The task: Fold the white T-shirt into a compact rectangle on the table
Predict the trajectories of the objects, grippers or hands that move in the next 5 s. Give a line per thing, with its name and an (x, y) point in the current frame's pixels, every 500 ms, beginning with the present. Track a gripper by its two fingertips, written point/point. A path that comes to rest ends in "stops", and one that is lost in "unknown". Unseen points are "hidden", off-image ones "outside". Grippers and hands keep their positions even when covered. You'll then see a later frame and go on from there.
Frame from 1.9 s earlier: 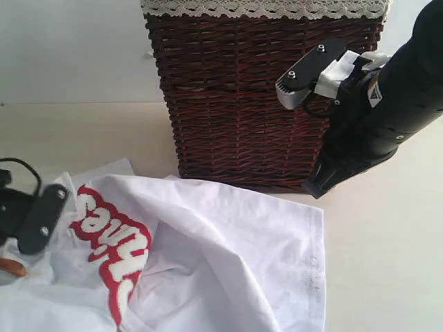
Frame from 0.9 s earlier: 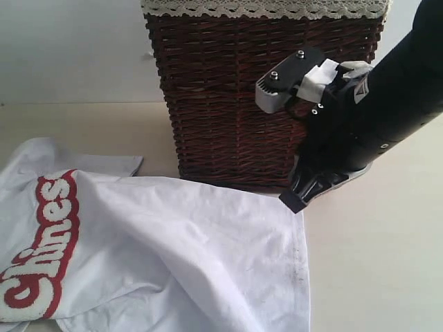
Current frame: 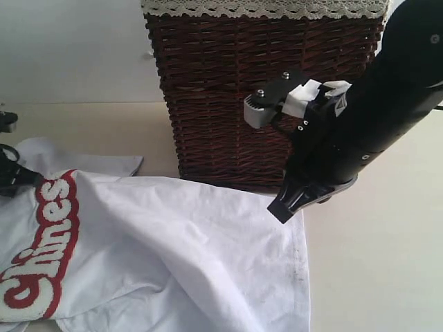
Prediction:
white T-shirt with red lettering: (142, 247) (137, 249) (137, 249) (137, 249) (167, 250) (169, 250) (169, 250) (169, 250) (169, 250) (168, 247) (166, 245)
robot's left gripper: (26, 182)/(29, 182) (2, 157)/(5, 157) (29, 159)/(32, 159) (30, 196)/(33, 196) (69, 229)/(71, 230) (48, 283)/(49, 320) (53, 295)/(53, 300) (51, 269)/(53, 295) (56, 284)/(57, 320) (64, 246)/(64, 252) (77, 154)/(84, 187)
robot's right gripper: (283, 204)/(283, 204) (280, 201)/(280, 201) (279, 237)/(280, 237) (283, 263)/(283, 263) (340, 252)/(340, 251) (328, 213)/(329, 213) (325, 213)/(325, 213) (324, 213)/(324, 212) (323, 213)/(324, 213) (323, 213)/(324, 213) (317, 215)/(317, 215)

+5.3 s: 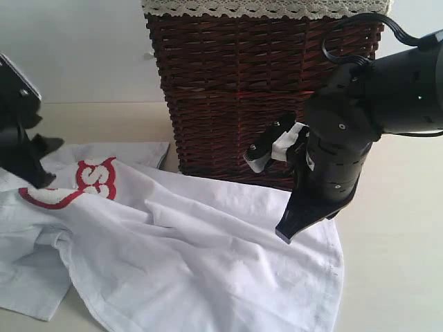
robot's left gripper: (53, 110)/(77, 136) (3, 172)/(32, 194) (24, 309)/(24, 310) (75, 288)/(76, 288) outside (28, 313)/(28, 313) outside (48, 276)/(48, 277) (45, 303)/(46, 303) outside outside
robot's right gripper: (316, 216)/(316, 216) (318, 218)/(319, 218) (320, 214)/(320, 213) (319, 213)/(320, 213) (322, 215)/(322, 215) (308, 184)/(308, 183) (297, 179)/(297, 179) stops

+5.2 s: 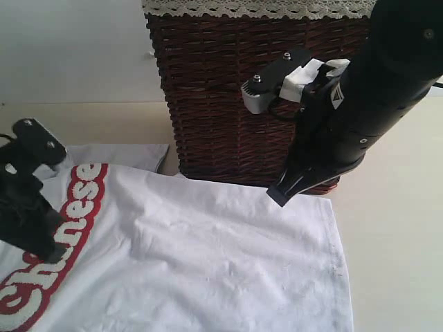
white T-shirt with red lettering: (163, 250) (159, 250) (155, 250) (152, 250) (150, 248) (150, 247) (150, 247) (148, 245) stops
robot's left gripper: (74, 225)/(74, 226) (31, 227)/(31, 227) outside (82, 102)/(83, 103) (139, 156)/(140, 156) (122, 112)/(123, 112) (119, 134)/(120, 135) (124, 135)/(125, 135) (115, 129)/(116, 129) (31, 105)/(31, 105) outside
robot's right gripper: (297, 182)/(297, 182) (294, 180)/(294, 180) (295, 182)/(295, 182) (282, 191)/(282, 191) (281, 195)/(281, 195) (278, 199)/(278, 199) (280, 202)/(280, 202) (280, 202)/(280, 202) (280, 202)/(280, 202) (275, 206)/(284, 197) (269, 208)/(283, 195)

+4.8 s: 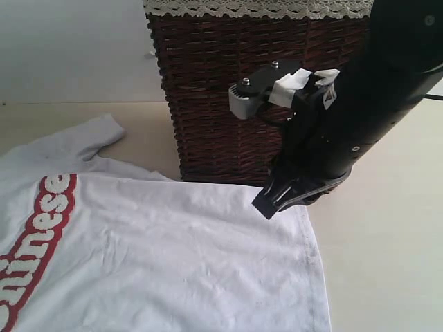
robot's right gripper: (270, 208)/(283, 195) (269, 208)/(283, 195) (268, 207)/(282, 194) (268, 207)/(282, 194) (275, 216)/(288, 202) (278, 219)/(290, 205) (278, 219)/(290, 205) (278, 219)/(290, 205) (277, 219)/(290, 203) (270, 236)/(298, 184) (311, 295)/(307, 230)

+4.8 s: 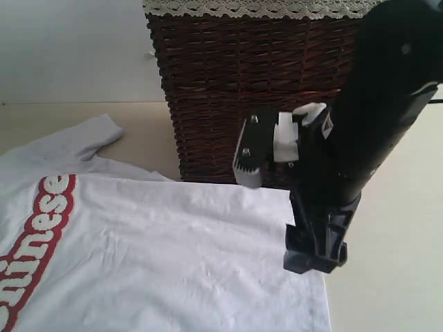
robot's right gripper: (288, 266)/(295, 203) (312, 305)/(305, 243) (318, 304)/(306, 246) (312, 277)/(307, 222) (316, 284)/(302, 229) (330, 318)/(311, 262) (322, 317)/(312, 260) (321, 308)/(316, 265) (316, 279)/(316, 277) (313, 275)/(313, 273) (309, 269)/(309, 267)

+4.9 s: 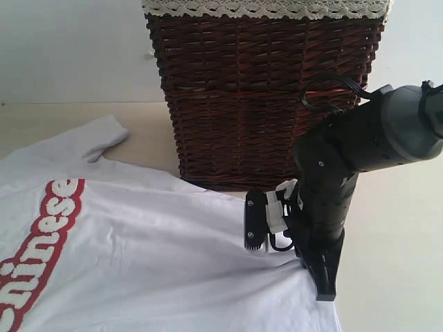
white T-shirt with red lettering: (150, 246) (150, 245) (149, 245) (149, 245) (147, 245) (143, 245) (143, 245) (142, 244) (147, 244) (164, 212) (188, 149)
robot's right gripper: (310, 269)/(309, 267) (307, 268)/(306, 266) (304, 266)/(304, 264) (304, 266)/(303, 264) (303, 266)/(303, 264) (298, 261)/(298, 259) (298, 261)/(298, 259) (298, 261)/(298, 259) (300, 249)/(300, 247) (341, 176)/(341, 174) outside

